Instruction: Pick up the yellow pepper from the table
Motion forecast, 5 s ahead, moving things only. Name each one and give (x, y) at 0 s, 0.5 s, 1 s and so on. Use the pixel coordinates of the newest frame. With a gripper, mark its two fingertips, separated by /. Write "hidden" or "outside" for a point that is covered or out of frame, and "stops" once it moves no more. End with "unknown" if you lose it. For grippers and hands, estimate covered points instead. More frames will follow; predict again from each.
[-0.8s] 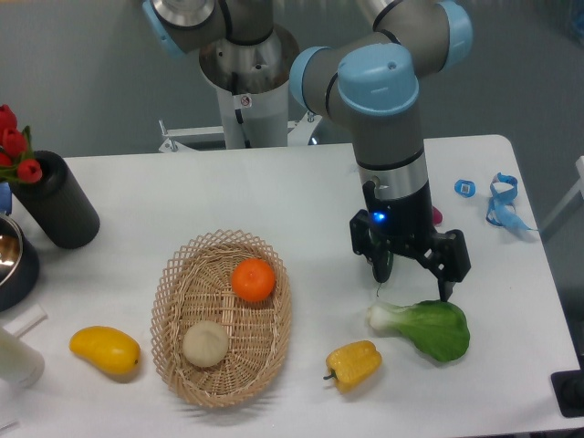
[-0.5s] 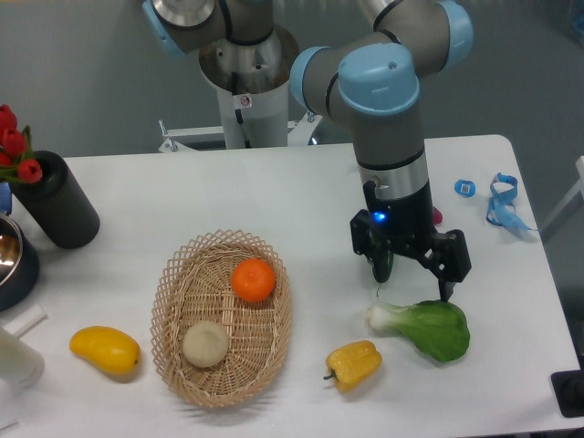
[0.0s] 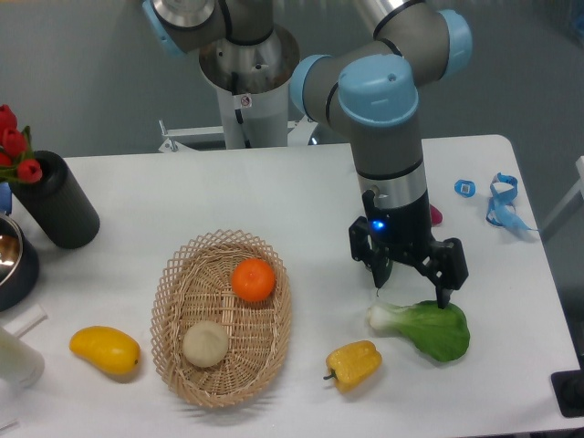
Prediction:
yellow bell pepper: (354, 365) (354, 365) (354, 365) (354, 365) (354, 365) (354, 365) (354, 365) (352, 365) (352, 370) (355, 378) (338, 362)
gripper: (442, 303)/(384, 285) (438, 318)/(382, 298) (408, 348)/(358, 323) (387, 355)/(341, 328) (388, 365)/(347, 333) (380, 368)/(341, 336) (375, 373)/(337, 339) (372, 377)/(335, 344) (363, 372)/(344, 355) (373, 380)/(354, 367) (362, 370)/(336, 360)

